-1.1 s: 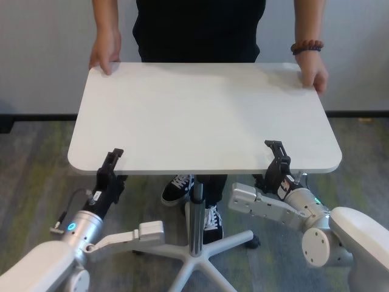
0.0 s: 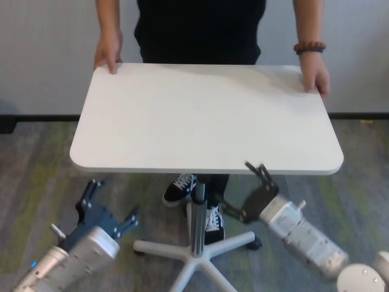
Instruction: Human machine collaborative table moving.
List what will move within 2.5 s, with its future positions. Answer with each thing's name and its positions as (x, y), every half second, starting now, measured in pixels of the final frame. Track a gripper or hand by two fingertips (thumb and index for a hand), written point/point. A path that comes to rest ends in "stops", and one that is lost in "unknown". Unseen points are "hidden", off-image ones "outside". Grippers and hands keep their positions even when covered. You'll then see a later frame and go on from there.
left gripper: (102, 182)/(137, 208) (99, 175)/(135, 201) (106, 165)/(144, 196) (113, 162)/(151, 197) (117, 167)/(153, 200) (116, 165)/(152, 200)
right gripper: (247, 163)/(216, 196) (233, 146)/(200, 179) (224, 140)/(192, 175) (220, 136)/(188, 172) stops
hand on the left: (114, 73)/(95, 69) (122, 60)/(111, 60) (135, 38)/(130, 39) (136, 29)/(134, 33) outside outside
hand on the right: (308, 91)/(323, 95) (303, 84)/(321, 89) (299, 80)/(318, 83) (295, 77)/(317, 81) (291, 73)/(314, 77) (291, 72)/(314, 77)

